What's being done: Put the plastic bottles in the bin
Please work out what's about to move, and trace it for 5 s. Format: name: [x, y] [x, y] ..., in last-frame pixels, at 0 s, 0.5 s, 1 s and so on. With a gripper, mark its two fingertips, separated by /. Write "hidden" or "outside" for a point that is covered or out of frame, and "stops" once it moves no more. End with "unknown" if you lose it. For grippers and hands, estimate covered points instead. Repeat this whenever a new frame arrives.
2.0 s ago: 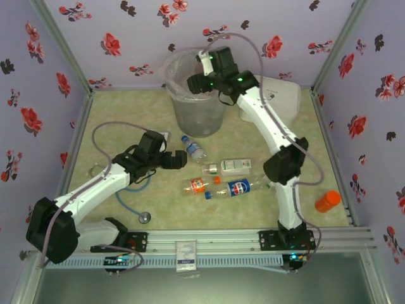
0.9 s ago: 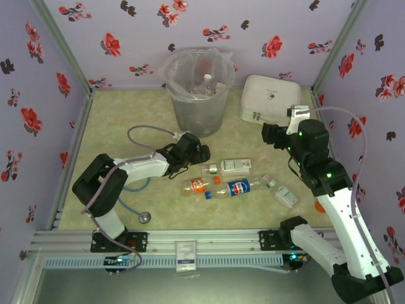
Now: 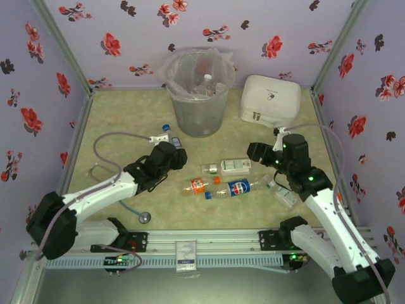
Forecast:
small blue-label bottle: [173, 140] [187, 142] [199, 148] [206, 146] [218, 139] [213, 141] [214, 139] [216, 142] [217, 143] [219, 143] [237, 127]
Pepsi bottle: [237, 188] [237, 188] [237, 188] [237, 188] [237, 189] [238, 193] [239, 197] [238, 195] [238, 192] [238, 194] [239, 196]
robot's left gripper: [172, 154]/[183, 152] [181, 155]/[190, 159] [192, 159]/[199, 166] [189, 155]/[202, 167] [176, 155]/[194, 166] [175, 158]/[195, 167] [170, 156]/[189, 156] [167, 155]/[186, 153] [161, 157]/[180, 154] [160, 157]/[178, 154] [158, 157]/[177, 155]
robot's right gripper: [251, 146]/[265, 149] [214, 141]/[226, 143] [199, 132]/[212, 132] [202, 132]/[209, 132] [238, 64]/[239, 64] [238, 109]/[247, 108] [225, 134]/[237, 144] [223, 131]/[232, 144] [219, 129]/[227, 140] [222, 131]/[228, 138] [247, 114]/[253, 119]

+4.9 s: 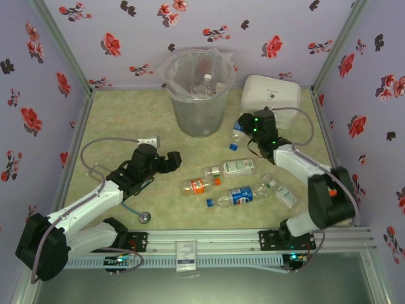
small blue-label bottle: [238, 133] [233, 85] [208, 80] [198, 90] [200, 95] stops
orange-label bottle: [199, 186] [199, 186] [199, 186] [199, 186] [199, 186] [199, 185] [197, 184] [198, 173] [198, 162] [197, 160] [200, 140]
robot's left gripper: [158, 157]/[177, 155] [167, 159]/[186, 164] [177, 170]/[194, 179] [177, 172]/[195, 183] [179, 174]/[197, 186] [187, 176]/[202, 190] [191, 183]/[199, 193] [186, 171]/[194, 180] [191, 162]/[198, 169] [190, 159]/[198, 165] [180, 152]/[200, 165]
robot's right gripper: [243, 118]/[249, 124] [250, 61]/[258, 63] [196, 56]/[203, 56] [187, 79]/[198, 79] [194, 70]/[210, 69] [244, 92]/[262, 94] [258, 141]/[273, 146] [241, 136]/[250, 142] [198, 139]/[207, 141] [198, 143]/[205, 145] [205, 131]/[210, 131]

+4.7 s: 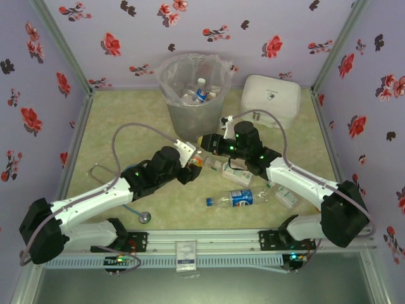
orange-label bottle: [197, 160] [202, 122] [206, 85] [205, 73] [199, 78] [193, 81] [188, 83] [195, 82] stops
Pepsi bottle: [239, 198] [239, 198] [239, 198] [239, 198] [239, 198] [239, 198] [239, 198] [239, 198] [239, 198] [239, 198] [230, 183]
robot's left gripper: [189, 157]/[199, 165] [167, 153]/[188, 165] [138, 164]/[162, 164] [138, 167]/[162, 167] [143, 169]/[166, 169] [147, 167]/[169, 168] [151, 167]/[174, 170] [191, 171]/[208, 186] [220, 187]/[227, 207] [221, 196]/[225, 209] [219, 190]/[222, 201]
robot's right gripper: [199, 141]/[204, 142] [223, 100]/[228, 100] [225, 47]/[232, 47] [202, 56]/[208, 54] [197, 63]/[203, 61] [181, 76]/[194, 72] [197, 59]/[214, 53] [248, 98]/[267, 97] [272, 134]/[289, 138] [267, 135]/[283, 140] [265, 133]/[281, 138]

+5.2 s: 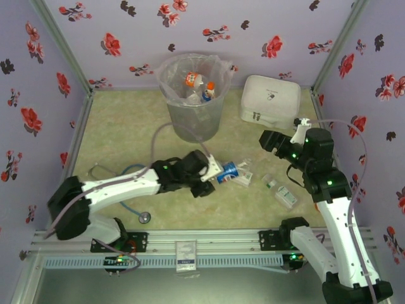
Pepsi bottle: [225, 173] [214, 163] [207, 155] [219, 109] [210, 75] [197, 74] [194, 83] [190, 92] [187, 96] [186, 96] [185, 100]
robot's left gripper: [207, 177]/[212, 187] [196, 168]/[203, 174] [194, 166]/[202, 172] [175, 154]/[194, 167] [145, 156]/[167, 162] [144, 158]/[166, 164] [146, 159]/[168, 164] [150, 158]/[172, 163] [152, 159]/[174, 164] [156, 160]/[177, 166] [161, 162]/[181, 171]
robot's right gripper: [263, 133]/[278, 138] [222, 142]/[238, 146] [218, 132]/[227, 134] [233, 98]/[242, 98] [227, 34]/[239, 30] [195, 60]/[205, 54] [188, 82]/[196, 74] [185, 83]/[193, 76] [183, 88]/[192, 80] [182, 79]/[196, 71] [181, 80]/[188, 78]

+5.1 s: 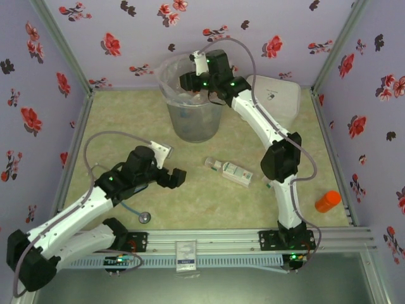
large square clear bottle: [230, 172] [230, 172] [231, 173] [231, 174] [224, 165] [208, 150] [202, 146] [208, 141] [223, 102] [212, 78] [207, 79]
robot's left gripper: [165, 162]/[185, 172] [200, 156]/[214, 175] [220, 157]/[227, 178] [224, 166]/[226, 180] [217, 166]/[221, 177] [189, 157]/[198, 161] [193, 158]/[201, 162] [191, 155]/[203, 161] [166, 149]/[187, 155] [159, 157]/[179, 160] [156, 159]/[177, 162]
robot's right gripper: [181, 80]/[188, 78] [222, 65]/[239, 63] [268, 123]/[286, 126] [270, 144]/[287, 148] [266, 147]/[280, 150] [230, 147]/[243, 147] [200, 138]/[216, 138] [205, 135]/[214, 135] [237, 78]/[252, 75] [204, 58]/[217, 52] [198, 67]/[210, 61]

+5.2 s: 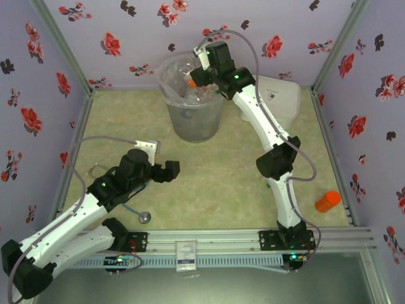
robot's left gripper: [157, 159]/[177, 162] [158, 160]/[179, 163] [159, 160]/[179, 163] [158, 160]/[179, 163] [162, 160]/[182, 162] [161, 159]/[181, 162] [160, 159]/[181, 162] [160, 155]/[181, 158] [161, 153]/[182, 156] [159, 151]/[180, 154] [155, 154]/[176, 157]
robot's right gripper: [196, 74]/[212, 64] [203, 60]/[225, 50] [195, 76]/[205, 71] [188, 74]/[200, 69] [200, 58]/[208, 55] [193, 68]/[197, 67] [206, 71]/[214, 69] [260, 120]/[277, 117] [261, 168]/[278, 160] [263, 190]/[279, 178] [263, 188]/[272, 180]

